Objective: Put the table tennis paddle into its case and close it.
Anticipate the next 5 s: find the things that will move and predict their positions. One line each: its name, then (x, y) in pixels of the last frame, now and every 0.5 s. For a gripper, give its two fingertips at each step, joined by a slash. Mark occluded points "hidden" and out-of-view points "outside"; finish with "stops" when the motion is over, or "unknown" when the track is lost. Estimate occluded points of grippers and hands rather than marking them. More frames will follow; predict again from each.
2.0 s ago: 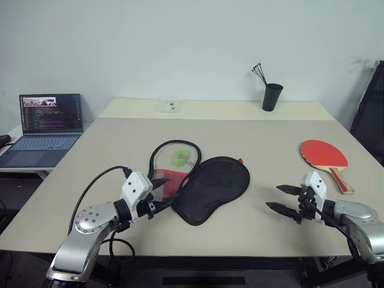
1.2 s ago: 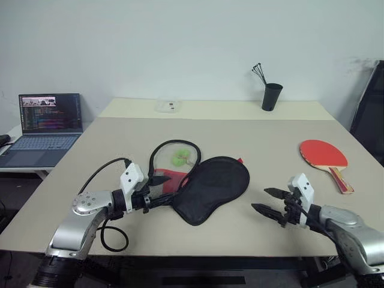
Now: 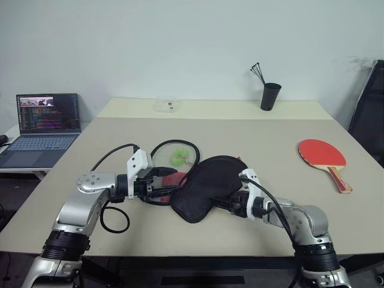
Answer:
red table tennis paddle: (325, 160) (325, 160) (325, 160) (325, 160) (325, 160) (325, 160) (325, 160) (322, 157) (317, 156) (312, 169) (308, 185)
red and black paddle case: (194, 182) (205, 180) (215, 179) (225, 175) (230, 172) (233, 173) (233, 173) (230, 173) stops
green plush zipper charm: (179, 157) (184, 158) (190, 159) (197, 159) (202, 158) (205, 158) (205, 158) (202, 158) stops
left gripper: (178, 170)/(183, 187) (182, 173)/(187, 191) (186, 176)/(191, 194) (192, 178)/(197, 196) (198, 170)/(202, 188) (198, 166)/(203, 184) (200, 164)/(206, 181) (209, 152)/(216, 169) (209, 153)/(215, 170) (210, 156)/(216, 173) (211, 160)/(217, 178)
right gripper: (211, 197)/(209, 200) (226, 194)/(225, 197) (242, 191)/(241, 193) (255, 185)/(255, 188) (262, 181)/(262, 183) (275, 174)/(271, 178) (305, 150)/(287, 155) (334, 158)/(320, 166) (328, 168)/(319, 174) (325, 188)/(317, 192) (323, 210)/(314, 214)

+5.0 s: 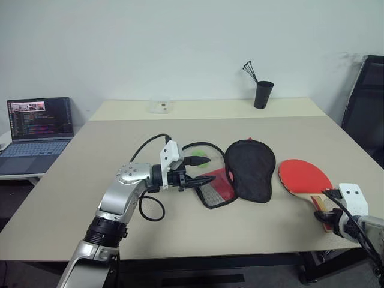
red table tennis paddle: (308, 185) (304, 185) (299, 184) (291, 174) (260, 148) (248, 159) (251, 161) stops
left gripper: (211, 160)/(217, 178) (212, 161)/(217, 179) (200, 178)/(202, 196) (198, 180)/(200, 199) (197, 181)/(199, 200) (197, 182)/(200, 200) (197, 182)/(200, 200) (197, 182)/(200, 200) (196, 182)/(199, 200) (169, 174)/(176, 185) (183, 176)/(184, 178)
right gripper: (323, 210)/(314, 214) (319, 202)/(303, 206) (313, 198)/(300, 200) (303, 188)/(294, 191) (270, 163)/(262, 166) (256, 174)/(248, 177) (258, 176)/(250, 179) (260, 178)/(252, 180) (258, 177)/(245, 180) (265, 161)/(248, 169) (261, 169)/(246, 181)

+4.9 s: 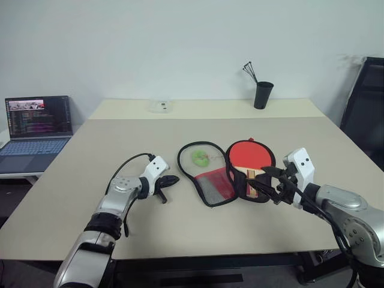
red table tennis paddle: (251, 163) (256, 164) (254, 163) (251, 163) (251, 163) (247, 163) (241, 163) (229, 179) (217, 194) (215, 198) (222, 199)
red and black paddle case: (227, 172) (234, 170) (250, 169) (251, 169) (251, 169) (248, 169) (241, 167) (230, 185) (218, 203) (216, 208) (223, 209)
green plush zipper charm: (201, 158) (205, 157) hidden hidden (202, 158) (199, 159) (194, 159) (190, 164) (185, 169) (185, 172) (190, 172)
left gripper: (178, 178)/(179, 179) (203, 169)/(205, 171) (243, 155)/(245, 156) (232, 153)/(233, 155) (217, 155)/(218, 157) (212, 154)/(213, 155) (194, 177)/(195, 179) (186, 197)/(187, 199) (179, 216)/(179, 219) (178, 219)/(179, 221) (175, 202)/(175, 204)
right gripper: (261, 168)/(245, 179) (263, 174)/(248, 185) (283, 176)/(268, 187) (285, 172)/(268, 177) (281, 173)/(263, 174) (264, 176)/(252, 176) (247, 176)/(245, 179) (236, 194)/(234, 197) (225, 211)/(224, 214) (225, 217)/(223, 220) (253, 222)/(239, 235)

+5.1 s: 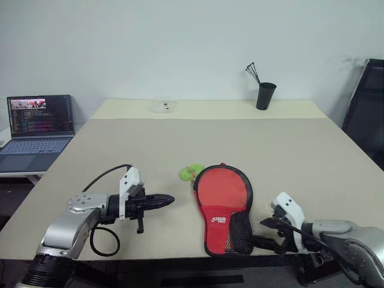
green plush zipper charm: (191, 172) (191, 172) (191, 171) (193, 170) (194, 170) (194, 163) hidden hidden hidden (256, 180) (254, 178)
left gripper: (174, 197)/(175, 199) (177, 181)/(182, 186) (181, 168)/(192, 176) (186, 167)/(195, 174) (192, 172)/(194, 173) (192, 162)/(194, 164) (214, 161)/(215, 163) (243, 167)/(244, 169) (262, 170)/(261, 174) (253, 164)/(251, 177) (210, 145)/(220, 158)
right gripper: (260, 223)/(242, 238) (243, 201)/(229, 216) (225, 188)/(210, 202) (220, 186)/(205, 198) (220, 185)/(203, 196) (224, 191)/(209, 200) (223, 199)/(207, 209) (221, 205)/(204, 216) (220, 204)/(204, 216) (220, 202)/(205, 213) (236, 196)/(220, 208)

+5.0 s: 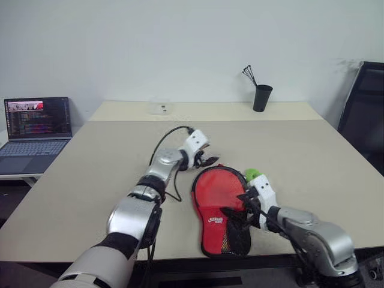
green plush zipper charm: (254, 178) (256, 179) (256, 177) (258, 177) (263, 188) (271, 212) (274, 256) (266, 265) (253, 269) (247, 275) (252, 274)
left gripper: (210, 145)/(220, 158) (220, 172)/(227, 187) (221, 174)/(228, 189) (228, 177)/(233, 193) (232, 179)/(236, 196) (234, 181)/(238, 197) (234, 181)/(238, 198) (234, 181)/(238, 198) (235, 181)/(239, 199) (221, 178)/(225, 195) (184, 175)/(193, 191)
right gripper: (236, 196)/(220, 208) (264, 158)/(245, 166) (262, 170)/(247, 179) (257, 176)/(250, 181) (258, 190)/(256, 193) (265, 216)/(263, 218) (266, 260)/(265, 262) (260, 274)/(259, 277) (265, 261)/(256, 271) (267, 179)/(258, 190) (275, 172)/(267, 179)

